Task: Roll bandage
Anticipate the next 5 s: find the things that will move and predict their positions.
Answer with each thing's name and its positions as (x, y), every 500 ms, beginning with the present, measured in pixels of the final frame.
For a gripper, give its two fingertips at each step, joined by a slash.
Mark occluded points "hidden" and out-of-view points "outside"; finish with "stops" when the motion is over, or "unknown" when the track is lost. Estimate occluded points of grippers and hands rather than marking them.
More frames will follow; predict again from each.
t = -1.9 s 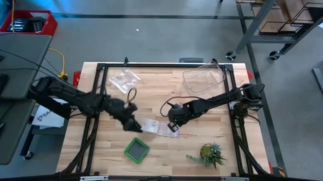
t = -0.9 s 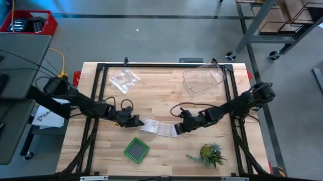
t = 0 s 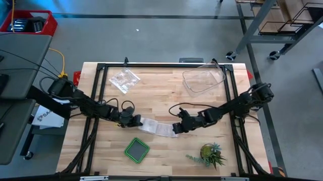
robot's left gripper: (142, 125)/(142, 125) (142, 125)/(142, 125) (143, 125)/(143, 125) (146, 126)/(146, 126) (147, 126)/(148, 126) (148, 127)/(150, 127) (152, 129)/(154, 129) (159, 137)/(161, 138) (159, 133)/(161, 134) (139, 128)/(141, 128) (145, 132)/(148, 132)

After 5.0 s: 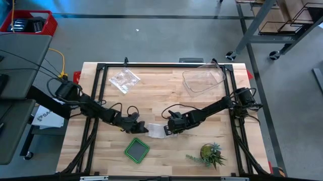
white gauze bandage: (162, 131) (162, 130) (162, 130) (162, 129) (161, 128) (164, 127) (165, 126) (166, 127) (167, 127) (168, 127) (170, 129)
robot's left gripper: (145, 132)/(148, 132) (145, 131)/(149, 130) (147, 129)/(147, 129) (147, 129)/(147, 129) (148, 128)/(148, 128) (152, 125)/(152, 125) (153, 123)/(153, 123) (153, 123)/(153, 123) (160, 127)/(160, 127) (163, 128)/(163, 128) (169, 132)/(169, 132)
robot's right gripper: (172, 131)/(172, 131) (172, 131)/(172, 131) (172, 131)/(172, 131) (174, 129)/(174, 129) (178, 129)/(178, 129) (178, 129)/(178, 129) (175, 130)/(175, 130) (178, 131)/(178, 131) (177, 127)/(177, 127) stops

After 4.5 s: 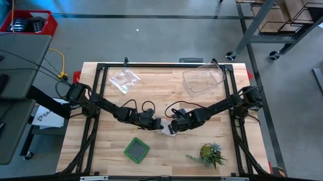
robot's left gripper: (163, 128)/(163, 128) (169, 132)/(169, 132) (169, 133)/(170, 133) (168, 124)/(170, 125) (153, 121)/(156, 122) (154, 120)/(157, 121) (155, 116)/(158, 117) (155, 116)/(158, 116) (149, 90)/(151, 88) (122, 92)/(126, 90) (120, 88)/(122, 84)
robot's right gripper: (178, 127)/(178, 127) (178, 126)/(178, 126) (181, 124)/(181, 124) (182, 124)/(182, 124) (175, 131)/(175, 131) (176, 131)/(176, 131) (179, 129)/(179, 129) (179, 129)/(179, 129) (181, 115)/(181, 115) (182, 114)/(182, 114) (179, 109)/(179, 109)

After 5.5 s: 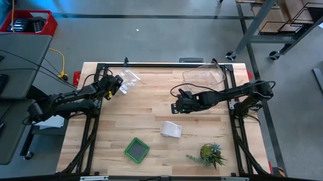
clear plastic zip bag: (125, 80) (125, 81) (126, 81) (127, 80) (133, 82) (142, 91) (146, 103) (153, 103) (160, 104) (166, 104) (168, 106)
robot's left gripper: (119, 87)/(121, 85) (117, 86)/(120, 84) (117, 88)/(119, 85) (119, 87)/(121, 84) (125, 83)/(125, 82) (137, 100)/(137, 100) (139, 98)/(139, 98) (153, 96)/(152, 96) (162, 98)/(162, 98) (164, 100)/(164, 100) (166, 102)/(166, 102)
robot's right gripper: (179, 109)/(179, 109) (179, 108)/(179, 108) (179, 108)/(179, 108) (179, 107)/(179, 107) (179, 107)/(179, 107) (174, 106)/(174, 106) (166, 106)/(167, 103) (167, 93)/(169, 90) (167, 101)/(170, 98) (166, 103)/(169, 100) (168, 103)/(169, 101)

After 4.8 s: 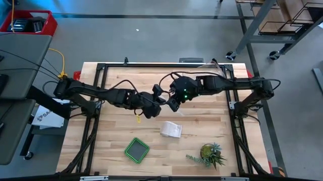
clear plastic zip bag: (168, 105) (168, 107) (167, 106) (165, 105) (164, 105) (163, 106) (162, 107) (159, 112) (155, 120) (157, 122) (162, 122)
robot's left gripper: (166, 101)/(166, 101) (166, 102)/(166, 102) (162, 107)/(162, 107) (160, 100)/(160, 100) (161, 97)/(161, 97) (161, 99)/(161, 99) (155, 100)/(155, 100) (144, 104)/(144, 104) (146, 115)/(146, 115) (156, 113)/(156, 113) (157, 110)/(157, 110)
robot's right gripper: (166, 104)/(169, 100) (172, 101)/(172, 101) (176, 99)/(176, 99) (173, 99)/(173, 99) (173, 103)/(173, 103) (169, 95)/(169, 95) (166, 95)/(169, 92) (171, 99)/(174, 95) (175, 123)/(178, 119) (167, 120)/(171, 119) (164, 120)/(167, 119)

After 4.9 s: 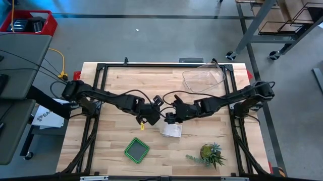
robot's left gripper: (157, 110)/(157, 110) (157, 111)/(157, 111) (158, 110)/(158, 110) (160, 110)/(160, 110) (156, 114)/(155, 115) (151, 102)/(148, 108) (157, 102)/(152, 110) (156, 107)/(151, 114) (154, 109)/(148, 115) (155, 106)/(150, 112) (158, 107)/(152, 112)

